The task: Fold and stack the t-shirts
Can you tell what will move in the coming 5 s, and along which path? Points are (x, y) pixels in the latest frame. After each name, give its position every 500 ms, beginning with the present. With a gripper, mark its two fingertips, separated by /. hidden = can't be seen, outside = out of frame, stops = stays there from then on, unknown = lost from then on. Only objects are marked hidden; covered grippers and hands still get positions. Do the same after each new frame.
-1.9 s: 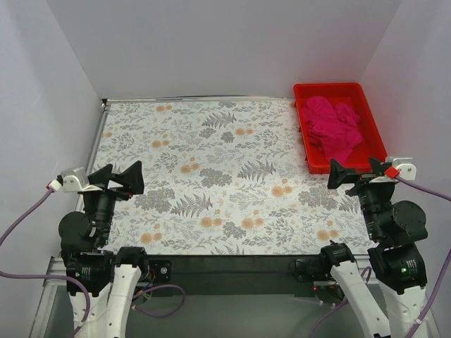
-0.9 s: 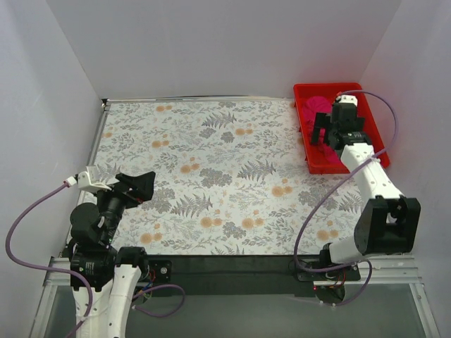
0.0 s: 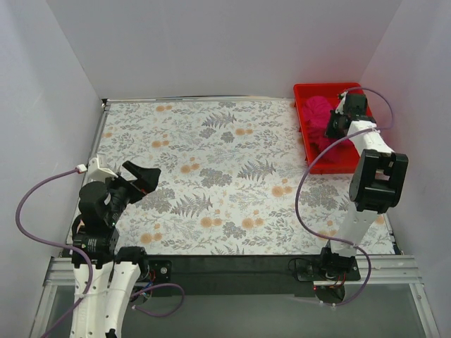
magenta t-shirt: (330, 127) (274, 113) (263, 129) (252, 146) (241, 163) (241, 163) (241, 163) (236, 156) (232, 154) (229, 159) (226, 163)
robot's left gripper: (140, 180)/(160, 168) (138, 171)/(159, 161) (140, 168)/(160, 158) (163, 179)/(181, 167) (186, 190)/(204, 178) (194, 193)/(208, 184) (200, 191)/(204, 189) (180, 185)/(182, 183) (148, 154)/(150, 152) (115, 132)/(118, 130) (141, 143)/(144, 142)
robot's right gripper: (325, 135)/(326, 135) (251, 72)/(251, 72) (230, 87)/(231, 87) (279, 154)/(293, 154) (251, 174)/(260, 169) (224, 175)/(232, 169) (227, 172)/(231, 169) (244, 146)/(244, 146) (302, 74)/(303, 74) (340, 45)/(341, 45) (286, 49)/(287, 49)

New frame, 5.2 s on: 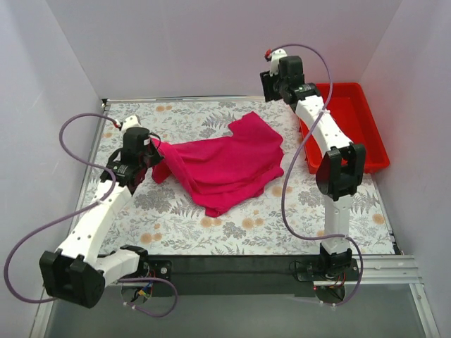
magenta t-shirt: (225, 165) (224, 163) (223, 162) (226, 156) (230, 149) (231, 153) (232, 156) (232, 157) (228, 149) (234, 158) (230, 170)
robot's left gripper: (155, 152)/(158, 151) (147, 149)/(150, 147) (150, 153)/(153, 151) (151, 157)/(153, 155) (146, 163)/(149, 162) (144, 172)/(162, 163) (148, 185)/(164, 172) (152, 195)/(166, 183) (156, 186)/(158, 184) (146, 155)/(150, 152) (143, 193)/(154, 181)
robot's right gripper: (265, 93)/(276, 89) (264, 177)/(272, 175) (258, 193)/(267, 193) (258, 190)/(259, 190) (302, 149)/(303, 149) (280, 158)/(289, 156) (261, 194)/(269, 190) (256, 205)/(267, 201) (267, 194)/(268, 194) (277, 167)/(278, 167) (276, 214)/(285, 210)

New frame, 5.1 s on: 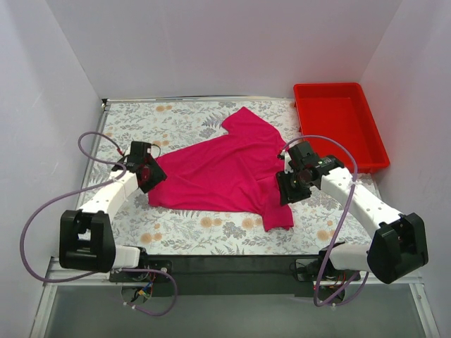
magenta t-shirt: (229, 172) (229, 172) (229, 172) (229, 172) (229, 172) (229, 172) (229, 172) (228, 170) (226, 168) (227, 168) (223, 160)
robot's left gripper: (154, 187)/(164, 179) (169, 178)/(179, 171) (167, 179)/(176, 172) (169, 177)/(172, 176) (162, 177)/(165, 175) (150, 183)/(153, 182) (145, 185)/(148, 183) (144, 181)/(147, 180) (141, 173)/(144, 171) (146, 175)/(149, 173) (140, 153)/(142, 151)
robot's right gripper: (281, 204)/(290, 202) (280, 201)/(289, 199) (281, 205)/(290, 203) (281, 210)/(290, 208) (281, 209)/(290, 208) (280, 217)/(287, 216) (282, 216)/(291, 216) (282, 216)/(283, 216) (261, 200)/(269, 198) (267, 211)/(279, 211) (265, 204)/(266, 204)

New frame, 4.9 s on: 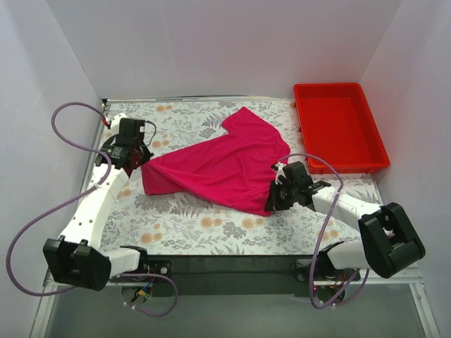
magenta t-shirt: (225, 166) (209, 118) (217, 148) (213, 173) (213, 173) (211, 166) (210, 160) stops
robot's left gripper: (141, 157)/(144, 156) (106, 71)/(108, 68) (128, 154)/(130, 152) (132, 175)/(134, 173) (134, 176)/(136, 174) stops
robot's right gripper: (265, 208)/(266, 208) (277, 96)/(278, 96) (272, 192)/(273, 192) (268, 208)/(279, 207) (277, 203)/(286, 203) (285, 179)/(285, 179) (282, 169)/(290, 168) (284, 183)/(291, 183) (277, 173)/(278, 172) (280, 157)/(290, 157) (282, 176)/(292, 176)

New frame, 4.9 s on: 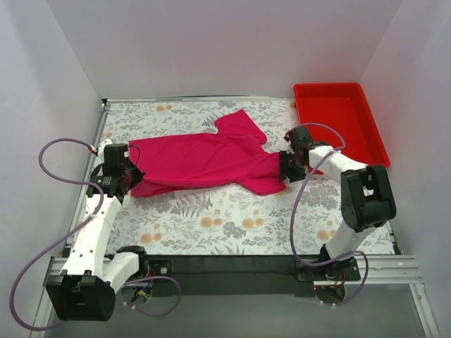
magenta t-shirt: (209, 158) (210, 154) (213, 136) (206, 98) (211, 148) (222, 211) (220, 205) stops
robot's left gripper: (137, 176)/(139, 174) (137, 176)/(139, 174) (124, 118)/(127, 115) (72, 68)/(75, 65) (33, 79)/(37, 77) (136, 125)/(139, 123) (148, 149)/(150, 148) (150, 129)/(152, 127) (153, 141)/(155, 140) stops
robot's right gripper: (280, 181)/(289, 181) (280, 186)/(283, 186) (289, 120)/(290, 120) (358, 69)/(359, 69) (405, 64)/(406, 64) (298, 103)/(298, 102) (281, 134)/(281, 133) (282, 119)/(282, 119) (279, 130)/(279, 130) (281, 137)/(281, 137) (280, 142)/(280, 142)

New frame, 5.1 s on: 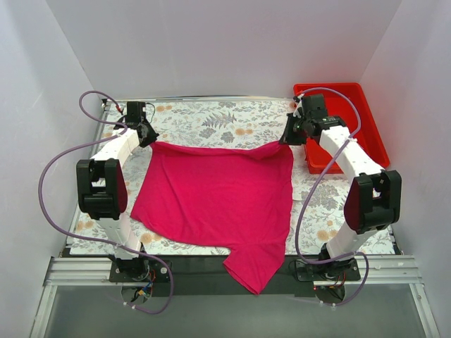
robot's left gripper: (152, 141)/(154, 140) (151, 145)/(153, 144) (151, 158)/(153, 157) (151, 164)/(153, 162) (150, 166)/(153, 164) (134, 186)/(144, 176) (136, 211)/(145, 201) (134, 209)/(135, 207) (120, 224)/(121, 221) (115, 233)/(119, 221) (139, 186)/(149, 173)
robot's right gripper: (280, 142)/(280, 142) (281, 146)/(282, 146) (281, 170)/(281, 170) (278, 176)/(278, 176) (280, 194)/(282, 195) (277, 189)/(288, 191) (276, 189)/(286, 189) (274, 187)/(284, 188) (273, 188)/(282, 188) (272, 189)/(282, 189) (276, 188)/(284, 188)

